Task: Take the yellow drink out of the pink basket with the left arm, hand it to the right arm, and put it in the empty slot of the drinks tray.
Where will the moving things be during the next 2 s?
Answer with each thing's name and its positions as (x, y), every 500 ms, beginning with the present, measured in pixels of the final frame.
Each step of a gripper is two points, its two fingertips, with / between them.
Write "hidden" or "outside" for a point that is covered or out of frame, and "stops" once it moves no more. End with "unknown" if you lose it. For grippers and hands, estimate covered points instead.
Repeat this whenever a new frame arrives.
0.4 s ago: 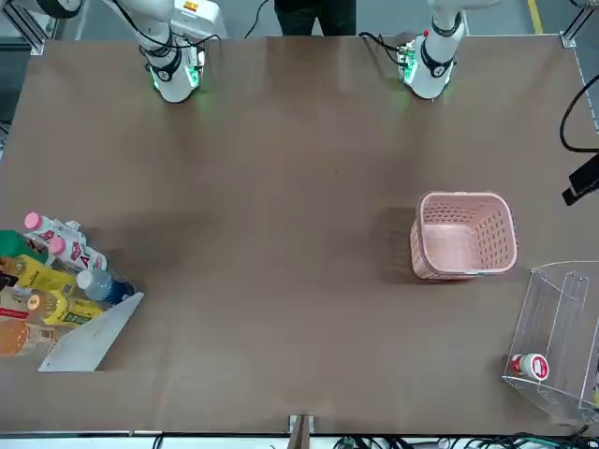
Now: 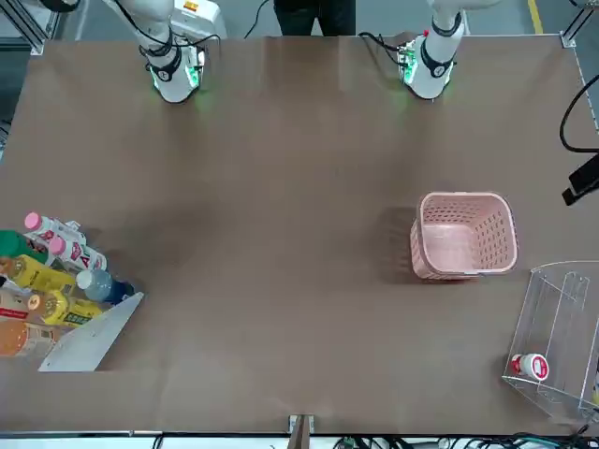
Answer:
left gripper: (2, 283)/(0, 279) outside outside (45, 173)/(1, 167) (51, 166)/(5, 160)

